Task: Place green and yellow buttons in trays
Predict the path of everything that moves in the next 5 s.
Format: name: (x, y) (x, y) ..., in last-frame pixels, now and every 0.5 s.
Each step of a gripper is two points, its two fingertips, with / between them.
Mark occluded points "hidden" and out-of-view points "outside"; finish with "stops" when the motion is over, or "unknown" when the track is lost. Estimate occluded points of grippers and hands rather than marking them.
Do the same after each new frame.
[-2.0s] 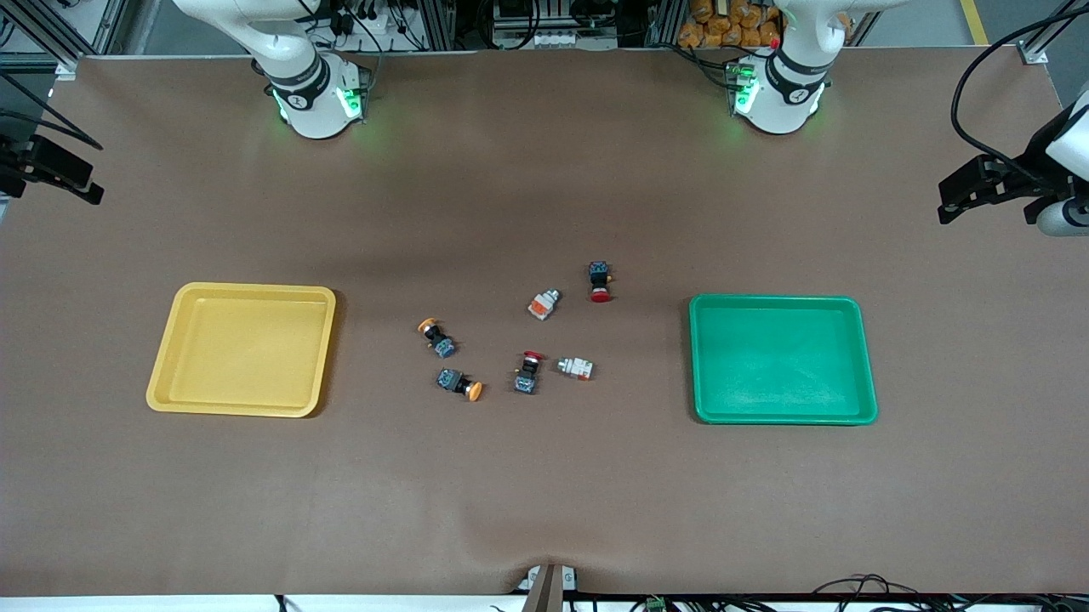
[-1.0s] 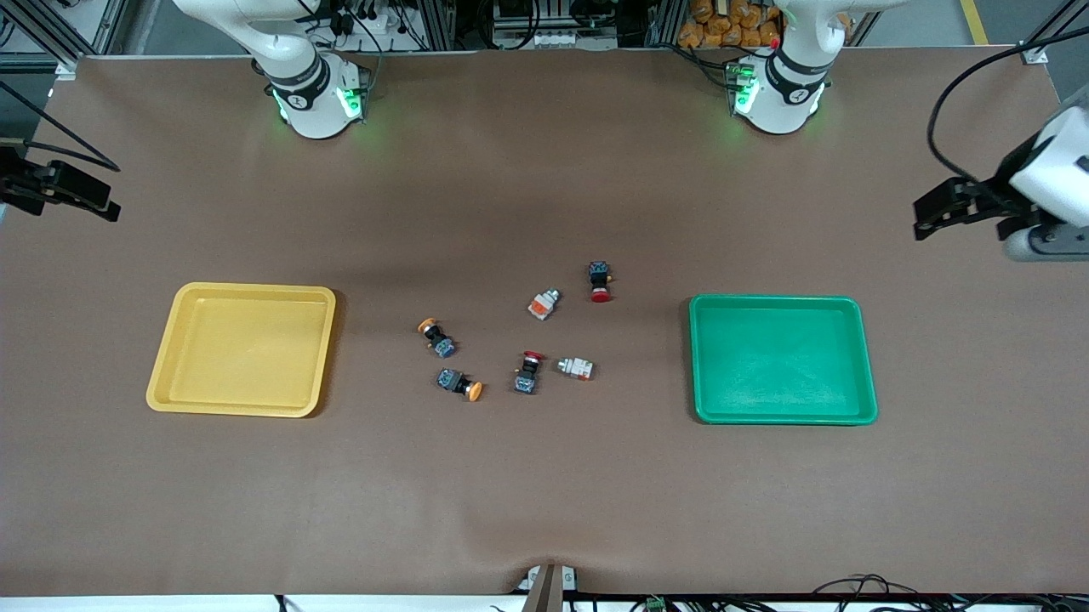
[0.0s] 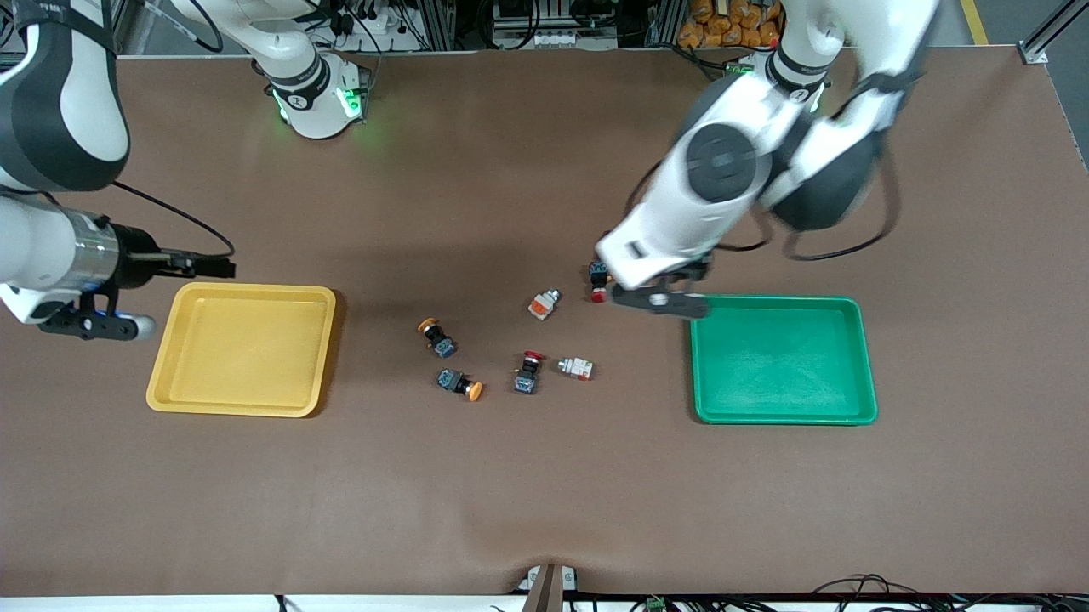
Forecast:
white button with orange block: (543, 304) (543, 304) (543, 304) (543, 304) (543, 304) hidden hidden hidden hidden hidden (815, 360)
yellow-capped black button: (436, 337) (436, 337) (436, 337) (436, 337) (436, 337) (436, 337) (436, 337) (436, 337) (421, 335) (358, 330) (272, 321)
robot's left gripper: (614, 267)/(672, 277) (565, 269)/(609, 288) (525, 272)/(562, 294) (527, 285)/(563, 306) (528, 296)/(560, 310) (535, 304)/(552, 311) (569, 340)/(591, 344) (728, 367)/(752, 362) (795, 355)/(816, 347) (775, 367)/(821, 352) (671, 364)/(722, 355)
robot's right gripper: (177, 266)/(233, 270) (209, 279)/(260, 289) (275, 303)/(323, 313) (336, 307)/(383, 316) (359, 320)/(405, 326) (358, 321)/(404, 327) (371, 337)/(417, 335) (411, 338)/(455, 331) (423, 342)/(454, 337) (402, 344)/(421, 341) (264, 316)/(284, 318)

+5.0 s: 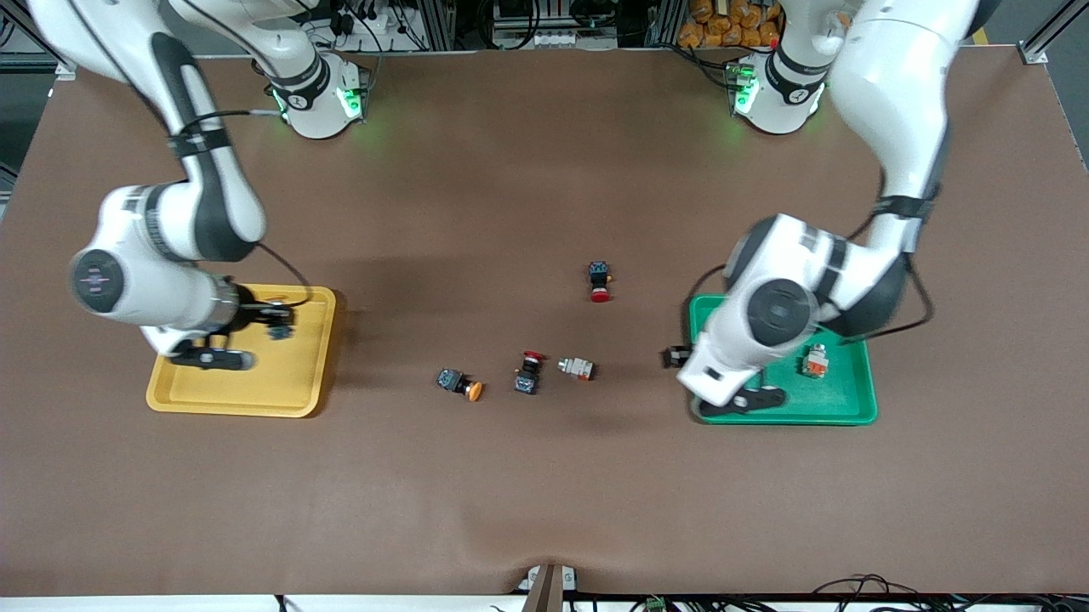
white-bodied push button: (575, 367) (575, 367) (575, 367) (575, 367) (575, 367) (575, 367) (580, 369) (626, 384) (704, 383) (747, 365) (754, 358)
yellow-capped black button: (277, 321) (213, 323) (201, 334) (207, 338) (213, 342) hidden hidden (213, 342) stops
yellow-capped black button: (459, 384) (459, 384) (459, 384) (459, 384) (459, 384) (459, 384) (459, 384) (459, 384) (459, 384) (459, 384) (438, 376)
robot's left gripper: (679, 364)/(730, 356) (612, 363)/(654, 339) (590, 373)/(614, 335) (582, 378)/(598, 337) (576, 388)/(592, 348) (575, 389)/(590, 353) (576, 382)/(582, 368) (613, 398)/(618, 382) (703, 409)/(711, 393) (750, 367)/(765, 358) (740, 370)/(781, 356)
robot's right gripper: (272, 317)/(292, 319) (202, 318)/(220, 321) (197, 332)/(219, 335) (186, 328)/(226, 333) (206, 321)/(244, 329) (267, 319)/(303, 339) (295, 326)/(323, 360) (371, 347)/(388, 388) (440, 362)/(449, 406) (448, 366)/(457, 408) (450, 365)/(460, 403)

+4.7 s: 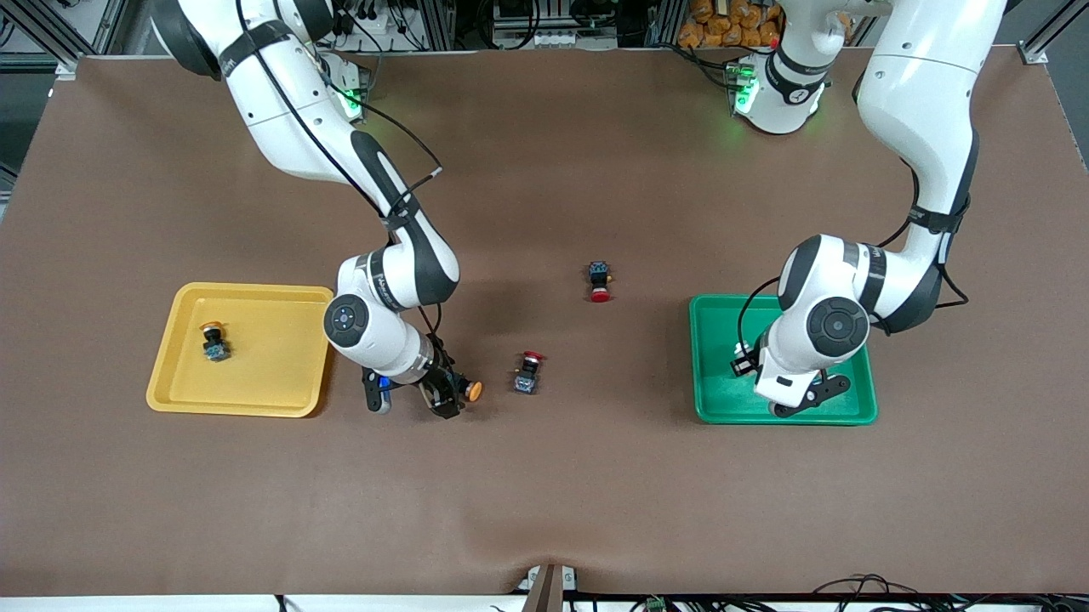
yellow-capped black button: (459, 384) (425, 371) (391, 358) (328, 346) (275, 347) stops
robot's left gripper: (747, 366)/(766, 356) (746, 370)/(793, 356) (790, 319)/(850, 307) (873, 244)/(945, 243) (914, 211)/(992, 217) (904, 187)/(981, 199) (905, 186)/(982, 197) (905, 193)/(981, 200) (900, 202)/(974, 208) (906, 206)/(980, 212) (906, 208)/(980, 213)
robot's right gripper: (450, 365)/(460, 406) (453, 370)/(461, 398) (409, 358)/(419, 377) (309, 336)/(325, 351) (257, 334)/(273, 344) (244, 330)/(280, 351) (242, 329)/(280, 351) (229, 317)/(269, 338) (178, 323)/(224, 344) (136, 313)/(184, 330) (84, 257)/(149, 273)

